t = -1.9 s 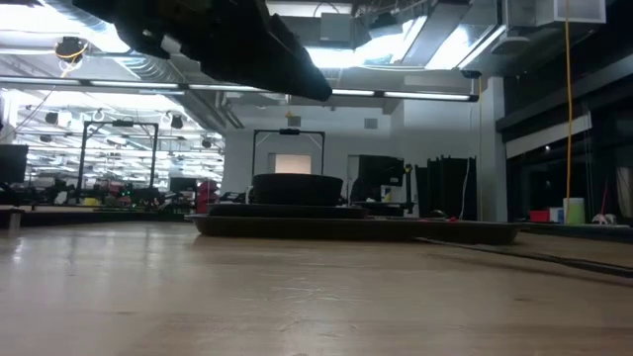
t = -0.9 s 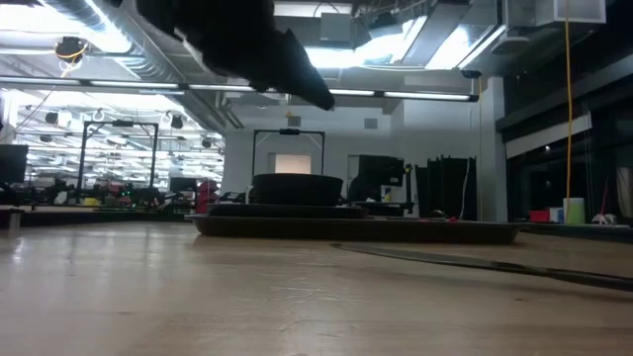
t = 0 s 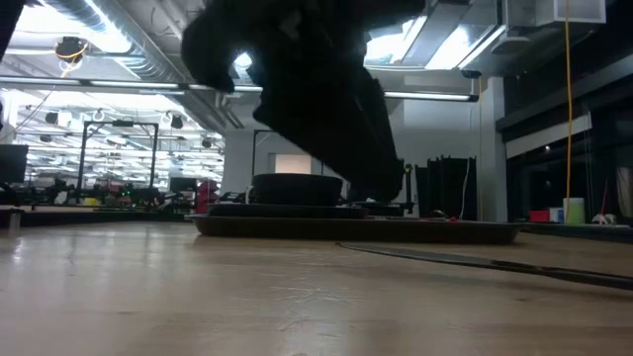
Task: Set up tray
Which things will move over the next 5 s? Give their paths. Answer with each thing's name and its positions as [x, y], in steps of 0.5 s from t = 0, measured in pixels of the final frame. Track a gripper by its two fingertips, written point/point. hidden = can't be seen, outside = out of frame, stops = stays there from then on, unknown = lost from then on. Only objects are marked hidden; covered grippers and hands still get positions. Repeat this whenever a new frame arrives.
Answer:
metal table knife: [506, 266] [506, 266] [506, 266] [506, 266] [502, 267] [499, 263] [485, 246] [486, 228] [487, 211] stops
robot's left gripper: [394, 184]/[387, 191] [387, 233]/[380, 247] [384, 254]/[376, 272] [377, 266]/[370, 275] [374, 268]/[369, 273] [374, 266]/[368, 271] [365, 218]/[359, 220] [363, 205]/[359, 208] stops
robot's right gripper: outside outside outside outside outside outside outside [627, 82]/[613, 87] [556, 114]/[537, 116] [551, 187]/[534, 174] [525, 232]/[516, 213]

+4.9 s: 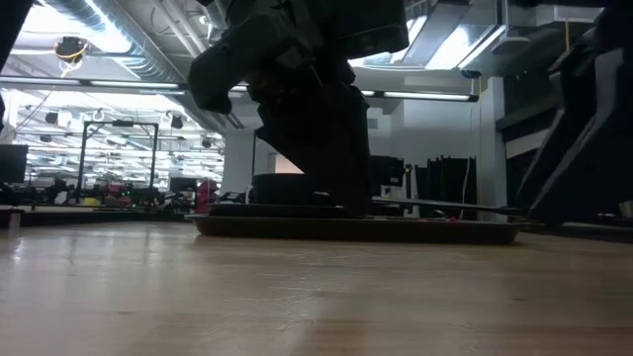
metal table knife: [487, 209] [487, 206] [487, 205] [486, 207] [485, 210] [485, 210] [479, 171] [456, 148] [430, 167] [428, 153] [428, 160]
robot's left gripper: [364, 201]/[360, 204] [365, 199]/[361, 203] [366, 196]/[362, 200] [363, 197]/[359, 201] [364, 198]/[358, 203] [361, 161]/[348, 165] [287, 99]/[271, 95] [240, 87]/[230, 83] [217, 126]/[208, 122] [228, 125]/[221, 122] [242, 130]/[238, 129]
robot's right gripper: [533, 222]/[522, 204] [495, 238]/[487, 219] [482, 240]/[478, 222] [471, 234]/[471, 226] [470, 232]/[470, 227] [469, 232]/[469, 226] [473, 192]/[472, 190] [426, 152]/[425, 151] [393, 182]/[393, 181] [407, 153]/[411, 154] [411, 157]/[416, 159]

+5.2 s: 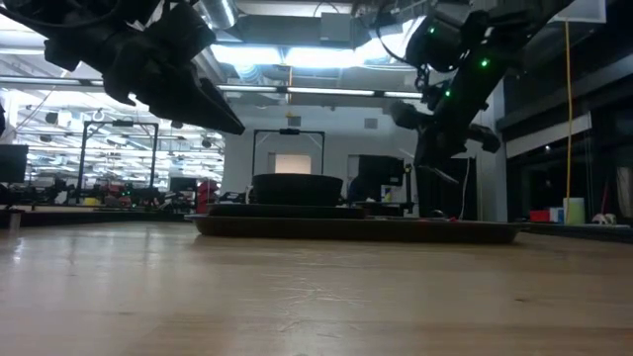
metal table knife: [429, 166] [431, 201] [432, 211] [433, 220] hidden hidden hidden hidden hidden hidden hidden
robot's left gripper: [243, 131]/[240, 130] [246, 126]/[242, 126] [246, 126]/[242, 127] [246, 126]/[242, 127] [246, 126]/[242, 127] [246, 127]/[242, 127] [245, 128]/[240, 129] [244, 103]/[241, 104] [205, 43]/[204, 43] [168, 44]/[168, 44] [173, 80]/[173, 80]
robot's right gripper: [413, 167]/[419, 168] [413, 200]/[419, 202] [417, 219]/[423, 221] [417, 225]/[423, 226] [418, 226]/[424, 228] [415, 225]/[427, 229] [414, 224]/[427, 227] [419, 176]/[429, 179] [417, 128]/[418, 129] [414, 139]/[415, 139] [436, 102]/[436, 102]

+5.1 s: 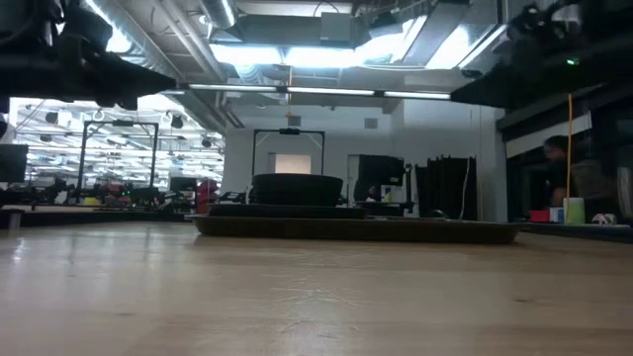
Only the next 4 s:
robot's right gripper: [446, 96]/[446, 97] [495, 84]/[495, 84] [516, 80]/[516, 80] stops

